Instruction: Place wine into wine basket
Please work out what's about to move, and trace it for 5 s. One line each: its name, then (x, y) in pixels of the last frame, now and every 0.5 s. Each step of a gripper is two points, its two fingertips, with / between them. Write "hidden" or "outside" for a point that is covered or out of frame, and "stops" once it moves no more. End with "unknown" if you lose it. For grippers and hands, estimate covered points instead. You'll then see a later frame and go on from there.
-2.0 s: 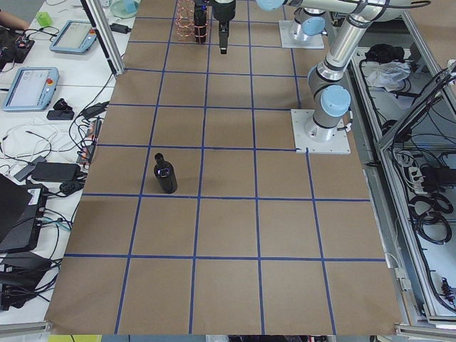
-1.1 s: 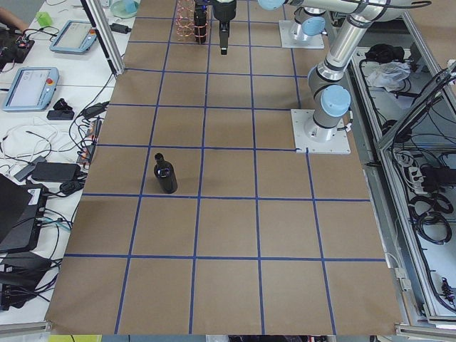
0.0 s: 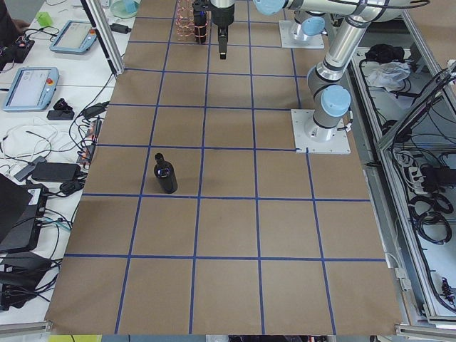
robot's left gripper: (223, 59)/(223, 44) (220, 64)/(220, 49) (212, 75)/(211, 59) (197, 97)/(196, 80) (185, 131)/(185, 110) (169, 152)/(171, 131) (161, 167)/(163, 146) (160, 170)/(161, 154) (161, 170)/(162, 155) stops

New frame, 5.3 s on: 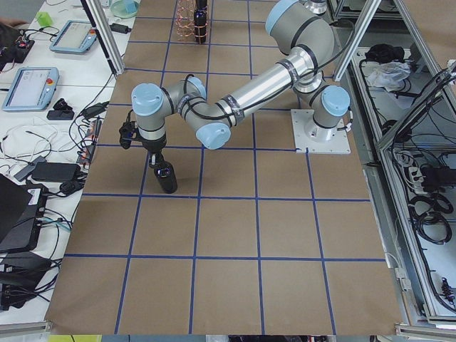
dark wine bottle: (165, 175) (165, 174) (174, 148) (183, 119) (196, 97) (206, 86) (214, 86) (221, 86) (225, 86) stops
robot's left gripper: (158, 167)/(159, 158) (158, 165)/(159, 158) (162, 145)/(163, 138) (176, 107)/(176, 101) (192, 80)/(191, 75) (205, 71)/(203, 66) (215, 69)/(213, 64) (218, 72)/(217, 68) (219, 73)/(217, 68) (219, 72)/(215, 60) (211, 54)/(206, 40)

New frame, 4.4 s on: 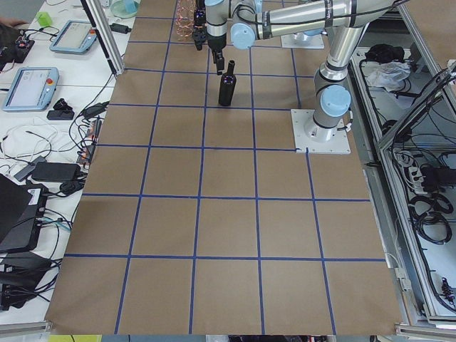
dark wine bottle: (227, 86) (226, 86) (225, 86) (224, 85) (224, 85) (224, 85) (224, 85) (225, 86) (225, 87) (226, 87) (225, 77)
robot's left gripper: (219, 74)/(217, 66) (213, 60)/(209, 47) (204, 51)/(201, 36) (201, 64)/(201, 49) (204, 72)/(204, 55) (209, 73)/(209, 56) (213, 71)/(212, 54) (215, 75)/(213, 58) (216, 79)/(213, 62) (217, 78)/(214, 61) (217, 73)/(215, 56)
robot's right gripper: outside outside outside (214, 19)/(220, 10) (214, 43)/(223, 34) (219, 60)/(229, 50) (224, 68)/(231, 57) (223, 70)/(227, 62) (224, 70)/(226, 66) (226, 70)/(227, 66) (227, 63)/(228, 59)

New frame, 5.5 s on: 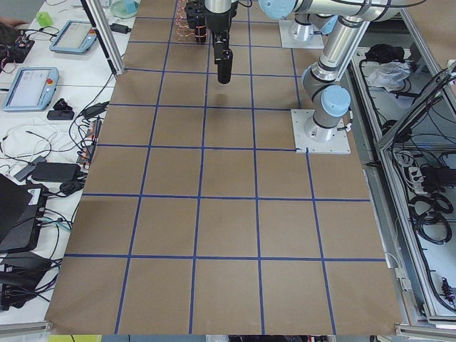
dark wine bottle: (224, 63) (221, 45) (218, 26) (210, 11) (203, 5) (202, 7) (200, 10) (200, 12) (200, 14) stops
robot's left gripper: (217, 64)/(215, 46) (220, 56)/(217, 39) (221, 48)/(221, 32) (223, 50)/(223, 36) stops
robot's right gripper: (224, 44)/(226, 39) (224, 24)/(226, 20) (219, 7)/(220, 2) outside outside outside outside outside outside outside outside

